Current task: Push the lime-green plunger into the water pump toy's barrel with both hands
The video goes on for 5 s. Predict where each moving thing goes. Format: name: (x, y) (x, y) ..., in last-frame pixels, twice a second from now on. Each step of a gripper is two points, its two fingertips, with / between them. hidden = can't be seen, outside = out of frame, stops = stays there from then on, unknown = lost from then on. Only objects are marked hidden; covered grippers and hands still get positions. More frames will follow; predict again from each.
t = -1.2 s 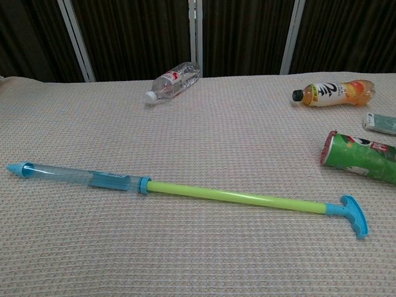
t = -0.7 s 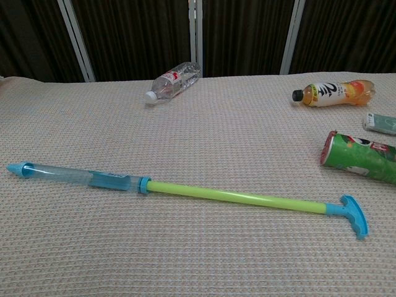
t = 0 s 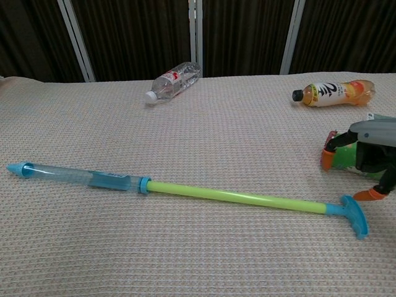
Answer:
blue and green water pump toy: (187, 191) (188, 192) (189, 192) (187, 193) (188, 192) (189, 191) (190, 191) (190, 190) (188, 176) (184, 161) (181, 157)
left gripper: outside outside outside outside (15, 169)/(37, 137) (22, 182)/(43, 153) (37, 186)/(51, 169) (45, 187)/(55, 174) (48, 174)/(57, 161) (71, 163)/(79, 150) (99, 161)/(106, 147)
right gripper: (353, 197)/(326, 171) (339, 212)/(326, 195) (339, 220)/(332, 205) (339, 215)/(335, 202) (341, 209)/(337, 197) (343, 207)/(339, 195) (343, 205)/(340, 194) (344, 204)/(340, 193) (337, 193)/(333, 182) (309, 175)/(307, 163) (279, 169)/(279, 158)

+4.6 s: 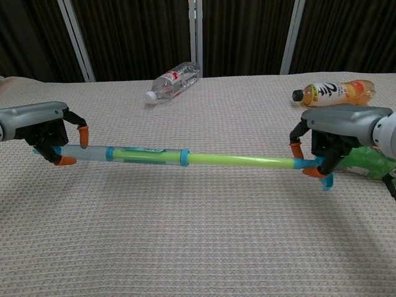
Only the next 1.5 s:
blue and green water pump toy: (183, 158) (181, 157) (186, 155) (189, 187)
left gripper: (76, 161)/(84, 148) (105, 161)/(112, 147) (115, 161)/(121, 147) (74, 152)/(97, 97)
right gripper: (303, 171)/(301, 160) (273, 169)/(273, 157) (267, 169)/(257, 152) (306, 166)/(267, 106)

